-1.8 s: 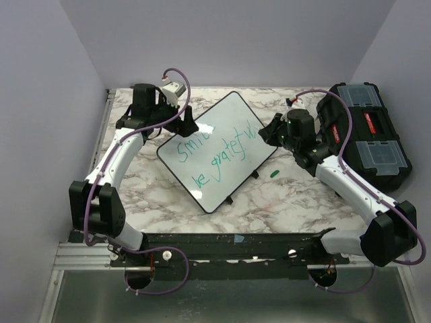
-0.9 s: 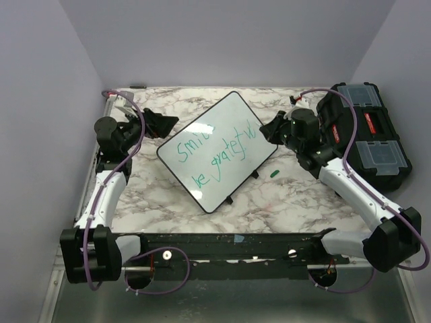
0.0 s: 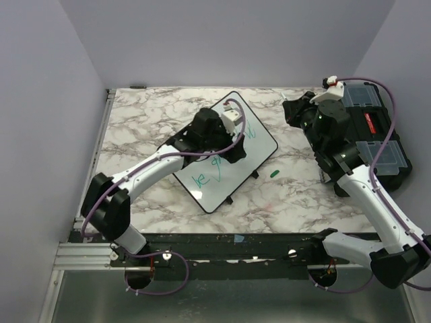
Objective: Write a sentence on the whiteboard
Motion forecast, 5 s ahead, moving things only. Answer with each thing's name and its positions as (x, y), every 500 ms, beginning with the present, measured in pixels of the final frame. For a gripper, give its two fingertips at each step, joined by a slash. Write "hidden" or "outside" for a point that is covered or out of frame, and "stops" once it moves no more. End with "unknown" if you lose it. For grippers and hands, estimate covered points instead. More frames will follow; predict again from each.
white marker pen: (290, 104) (297, 95) (308, 88) (312, 85) (312, 85) (311, 87) (315, 85) (300, 89) (273, 101) (244, 120) (231, 130)
green marker cap: (275, 174) hidden hidden hidden hidden hidden hidden hidden (232, 118) (223, 112) (219, 112)
robot's left gripper: (234, 144)/(245, 154) (267, 163)/(277, 174) (270, 168)/(278, 176) (274, 169)/(280, 175) (276, 173)/(277, 174) (275, 176)/(277, 178) (291, 156)/(293, 157) (254, 121)/(256, 121) (229, 112)/(230, 110) (220, 109)/(220, 107) (214, 113)/(215, 111)
robot's right gripper: (286, 102)/(288, 102) (295, 93)/(297, 94) (307, 86)/(308, 86) (311, 83)/(313, 83) (311, 83)/(312, 84) (310, 86)/(312, 87) (315, 85)/(317, 86) (301, 88)/(302, 88) (272, 100)/(274, 100) (238, 124)/(239, 123) (235, 126)/(236, 125)

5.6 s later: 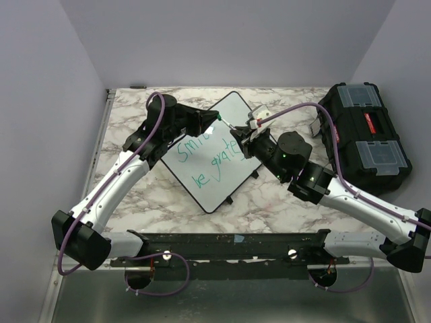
white marker pen: (233, 128) (233, 129) (230, 128) (226, 127) (225, 125) (224, 114) (226, 104) (225, 106) (242, 108) (274, 134) (282, 165)
green marker cap: (220, 117) (220, 116) (219, 116) (217, 118) (217, 116) (216, 104) (216, 95) (214, 98) (234, 99) (269, 124) (279, 155)
robot's left gripper: (216, 115)/(217, 113) (217, 115)/(217, 113) (217, 116)/(217, 114) (215, 118)/(215, 116) (214, 115)/(215, 113) (213, 104)/(214, 102) (232, 111)/(232, 111) (224, 119)/(225, 110) (198, 121)/(203, 106) (163, 116)/(179, 108) (142, 120)/(161, 110)
robot's right gripper: (232, 129)/(233, 128) (231, 130)/(233, 129) (230, 128)/(231, 127) (225, 126)/(226, 125) (223, 123)/(225, 122) (223, 112)/(224, 112) (226, 106)/(227, 106) (225, 108)/(226, 108) (244, 110)/(245, 109) (274, 134)/(276, 134) (281, 164)/(283, 165)

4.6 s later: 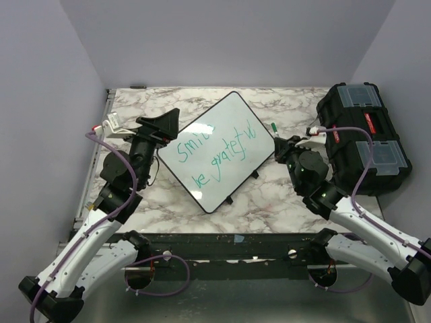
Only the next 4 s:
white marker pen: (278, 138) (282, 170) (281, 180) (279, 190) stops
green marker cap: (274, 127) (280, 159) (279, 168) (278, 176) (279, 177) (279, 177) hidden hidden hidden
robot's left gripper: (160, 117)/(176, 108) (141, 121)/(160, 111) (135, 123)/(154, 112) (133, 123)/(152, 112) (131, 126)/(151, 115) (128, 127)/(150, 118) (124, 130)/(148, 121) (141, 125)/(166, 123) (143, 125)/(168, 124)
robot's right gripper: (277, 137)/(278, 138) (281, 166)/(282, 167) (281, 182)/(282, 183) (277, 179)/(286, 188) (274, 161)/(289, 173) (257, 145)/(274, 146) (239, 161)/(253, 154) (244, 175)/(257, 169) (243, 175)/(256, 170)

